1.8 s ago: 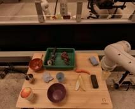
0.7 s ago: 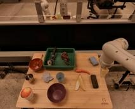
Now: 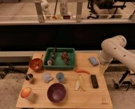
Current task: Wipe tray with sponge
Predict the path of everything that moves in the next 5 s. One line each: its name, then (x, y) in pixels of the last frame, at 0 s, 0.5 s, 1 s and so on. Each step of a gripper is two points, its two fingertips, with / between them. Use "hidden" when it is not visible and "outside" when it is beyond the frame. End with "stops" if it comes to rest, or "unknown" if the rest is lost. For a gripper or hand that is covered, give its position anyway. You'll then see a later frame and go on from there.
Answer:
robot's right gripper: (102, 73)/(97, 58) (101, 71)/(97, 57) (101, 69)/(96, 55) (101, 67)/(96, 54) (100, 65)/(95, 52) (99, 63)/(94, 50) (98, 61)/(93, 49) (98, 60)/(93, 48) (97, 59)/(92, 48) stops

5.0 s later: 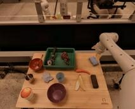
robot's right gripper: (97, 59)/(92, 48) (97, 60)/(92, 49) (97, 60)/(92, 49) (97, 60)/(92, 49) (97, 60)/(92, 50) (97, 60)/(93, 50) (96, 61)/(93, 50) (96, 61)/(92, 50) (96, 61)/(92, 51) (96, 62)/(92, 52) (96, 63)/(92, 53)

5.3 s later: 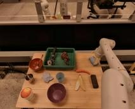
blue sponge: (93, 61) (93, 61) (93, 61) (93, 61) (93, 61) (93, 61) (93, 61) (92, 60) (91, 60) (90, 60) (89, 59)
robot's right gripper: (95, 63)/(92, 53) (95, 64)/(91, 54) (95, 65)/(91, 55) (94, 65)/(90, 55) (94, 65)/(90, 56) (94, 65)/(90, 55) (95, 65)/(90, 55) (95, 64)/(92, 57) (94, 61)/(93, 60) stops

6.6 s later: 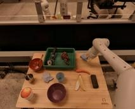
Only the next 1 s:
blue sponge: (85, 57) (79, 55) (77, 54)
robot's right gripper: (87, 59)/(87, 59) (82, 58)/(81, 57) (78, 56)/(78, 56)

